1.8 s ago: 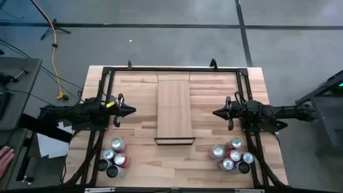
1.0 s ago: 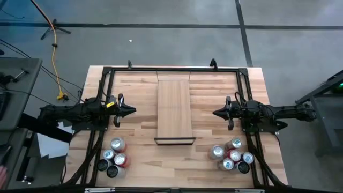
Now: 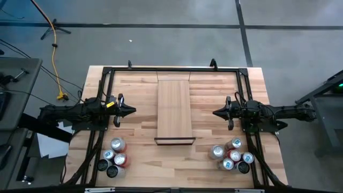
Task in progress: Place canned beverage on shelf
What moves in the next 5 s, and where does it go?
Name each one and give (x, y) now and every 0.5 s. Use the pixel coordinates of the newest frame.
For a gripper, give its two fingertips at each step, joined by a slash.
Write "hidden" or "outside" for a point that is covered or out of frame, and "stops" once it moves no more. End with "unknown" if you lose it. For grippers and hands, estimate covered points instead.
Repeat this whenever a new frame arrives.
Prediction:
robot's left gripper: (136, 110)/(136, 110) (136, 110)/(136, 110) (136, 110)/(136, 110) (136, 110)/(136, 110) (136, 110)/(136, 110) (136, 110)/(136, 110) (135, 103)/(135, 105) (135, 86)/(134, 96) (136, 83)/(137, 94) (139, 86)/(141, 97) (124, 103)/(132, 110)

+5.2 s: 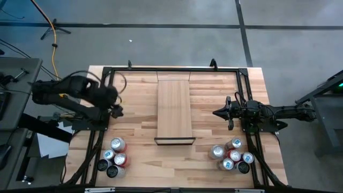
silver and pink beverage can: (119, 145) (119, 145) (119, 145) hidden hidden hidden (128, 125) (148, 89) (162, 87) (163, 93) (164, 93)
robot's left gripper: (110, 109)/(121, 115) (109, 127)/(120, 136) (109, 134)/(121, 142) (110, 138)/(122, 146) (111, 140)/(122, 147) (113, 140)/(120, 144) (119, 118)/(125, 122) (138, 78)/(143, 85) (158, 81)/(160, 89) (160, 87)/(162, 94) (163, 86)/(165, 93)

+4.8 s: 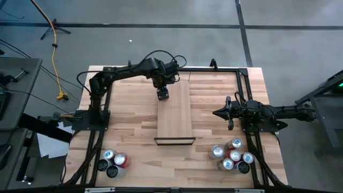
robot's left gripper: (162, 87)/(164, 94) (163, 85)/(165, 93) (162, 84)/(165, 94) (168, 73)/(172, 86) (172, 75)/(173, 90) (158, 91)/(160, 104) (153, 93)/(154, 107) (154, 94)/(156, 106) (151, 86)/(155, 98) (155, 94)/(157, 105) (154, 91)/(156, 105)
robot's right gripper: (213, 113)/(213, 113) (213, 113)/(213, 113) (213, 113)/(213, 113) (213, 113)/(213, 113) (213, 113)/(213, 113) (213, 113)/(213, 113) (213, 112)/(213, 112) (215, 104)/(215, 104) (228, 85)/(228, 85) (209, 88)/(209, 88) (194, 96)/(194, 95)

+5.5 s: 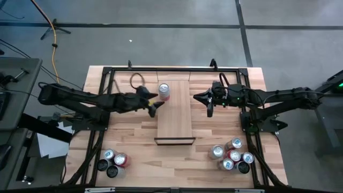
silver and pink beverage can: (164, 92) (164, 92) (164, 92) (164, 92) (164, 92) (164, 91) (164, 86) (164, 83) stops
robot's left gripper: (159, 96)/(164, 102) (159, 99)/(164, 103) (158, 94)/(165, 101) (153, 89)/(164, 96) (158, 87)/(169, 92) (161, 86)/(169, 89) (168, 79)/(171, 86) (166, 78)/(168, 85) (166, 77)/(168, 86) (167, 75)/(169, 85) (169, 70)/(171, 79)

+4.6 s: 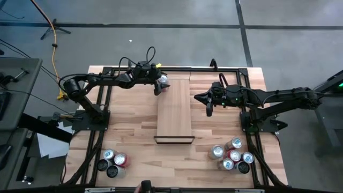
robot's left gripper: (167, 75)/(169, 84) (169, 67)/(171, 77) (162, 62)/(164, 70) (153, 65)/(149, 71) (155, 86)/(149, 96) (148, 98)/(148, 98) (148, 94)/(148, 94) stops
robot's right gripper: (194, 97)/(194, 96) (194, 97)/(194, 96) (194, 96)/(194, 95) (193, 90)/(194, 90) (194, 90)/(194, 89) (194, 88)/(194, 88) (194, 89)/(194, 88) (193, 92)/(195, 85) (196, 94)/(201, 83) (214, 138)/(221, 129) (215, 153)/(223, 142)

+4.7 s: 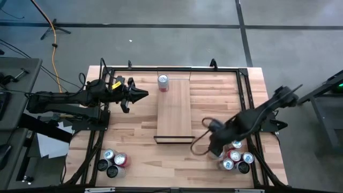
silver and pink beverage can: (216, 153) hidden hidden hidden (210, 130) (195, 98) (180, 89) (181, 92) (182, 96) (181, 98) (181, 99)
robot's right gripper: (213, 148)/(221, 138) (215, 153)/(223, 142) (216, 157)/(223, 146) (219, 158)/(223, 148) (217, 130)/(222, 121) (191, 98)/(195, 90) (183, 94)/(188, 84) (184, 97)/(189, 89) (185, 102)/(189, 93) (185, 108)/(189, 99) (183, 108)/(187, 98)

